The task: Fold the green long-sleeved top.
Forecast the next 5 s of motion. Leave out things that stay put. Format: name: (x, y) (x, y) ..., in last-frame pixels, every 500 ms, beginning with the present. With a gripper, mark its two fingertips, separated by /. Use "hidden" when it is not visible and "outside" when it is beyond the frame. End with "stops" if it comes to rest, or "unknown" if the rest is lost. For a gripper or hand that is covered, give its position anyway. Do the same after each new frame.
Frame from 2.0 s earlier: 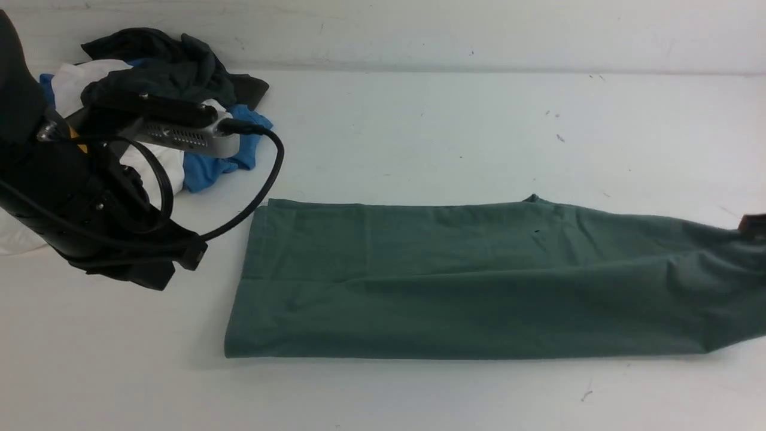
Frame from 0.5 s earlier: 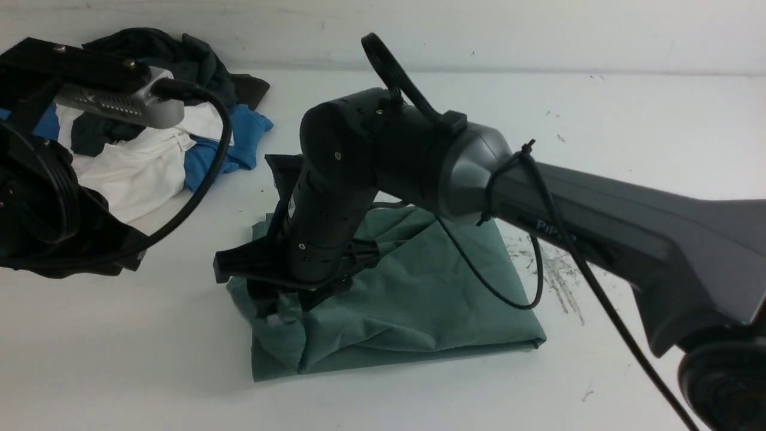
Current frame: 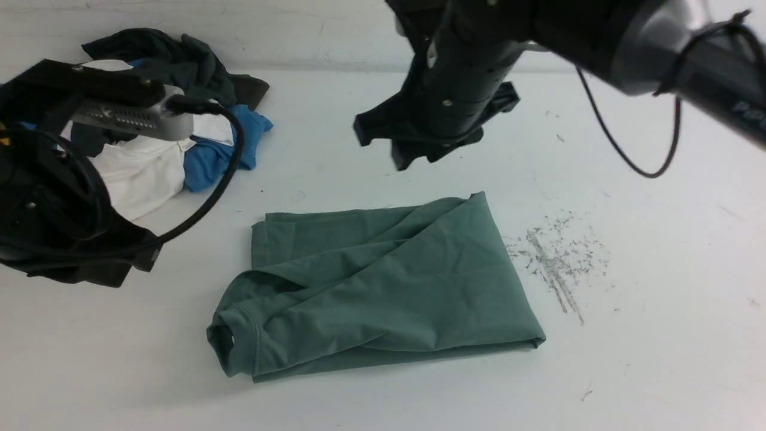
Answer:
green long-sleeved top: (384, 291) (384, 291) (384, 291) (378, 289) (371, 286) (358, 285) (353, 285) (353, 285) (353, 285) (353, 278) (347, 260)
robot's left gripper: (112, 272)/(113, 272) (223, 294)/(230, 294) (240, 318)/(268, 318) (266, 285)/(268, 285) (250, 217)/(252, 218) (219, 259)/(222, 259) (184, 224)/(220, 233) (205, 259)/(240, 267) (221, 266)/(223, 267) (215, 240)/(217, 240) (218, 217)/(220, 217)
robot's right gripper: (393, 161)/(423, 153) (512, 217)/(512, 217) (510, 219)/(510, 219) (508, 220)/(508, 220) (446, 240)/(448, 239) (434, 270)/(448, 266) (424, 224)/(442, 217) (381, 240)/(404, 216) (390, 249)/(400, 234) (406, 225)/(407, 224) (397, 183)/(397, 182)

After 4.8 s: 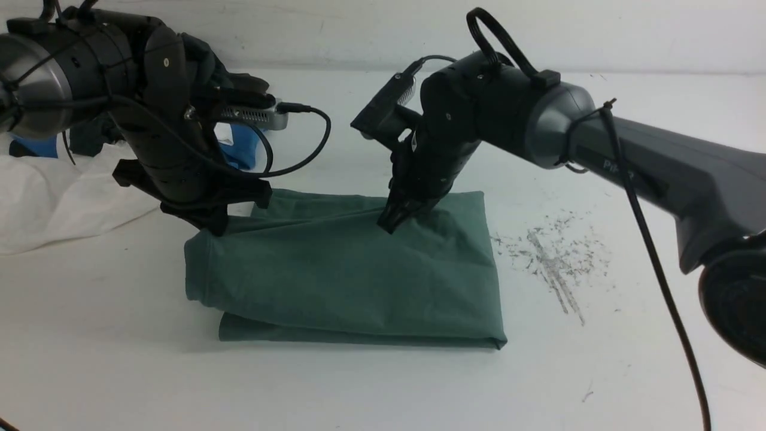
green long-sleeved top: (352, 269) (339, 247) (326, 238) (322, 238) (319, 238) (318, 238) (318, 238) (318, 238) (335, 237) (397, 232) (422, 230)
robot's left gripper: (216, 227)/(219, 227) (208, 218)/(212, 219) (191, 209)/(194, 209) (187, 221)/(201, 221) (150, 197)/(183, 200) (172, 192)/(175, 192) (192, 252)/(192, 252) (125, 171)/(125, 171) (89, 298)/(90, 298) (37, 302)/(38, 302) outside
robot's right gripper: (406, 203)/(407, 202) (384, 169)/(385, 168) (380, 166)/(381, 165) (378, 175)/(386, 166) (397, 178)/(418, 157) (462, 204)/(469, 199) (451, 233)/(451, 233) (459, 224)/(475, 222) (432, 241)/(447, 241) (543, 207)/(547, 206) (597, 238)/(630, 234)

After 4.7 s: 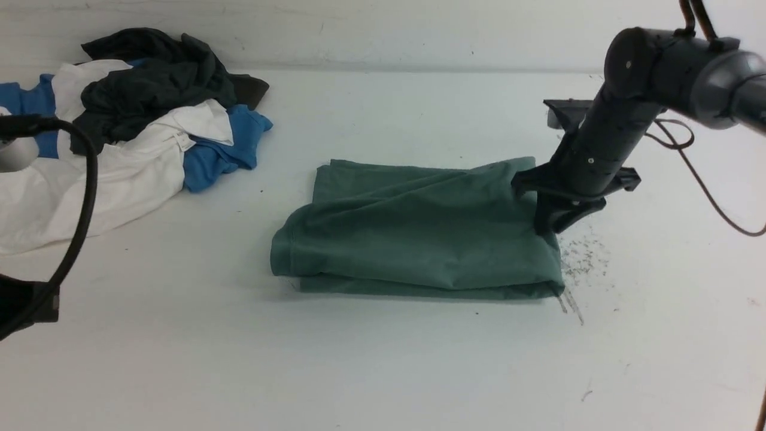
robot's left gripper: (22, 308)/(23, 308) outside outside outside outside outside outside outside stops
robot's right gripper: (539, 225)/(550, 224) (695, 217)/(720, 214) outside outside outside outside outside outside outside outside outside

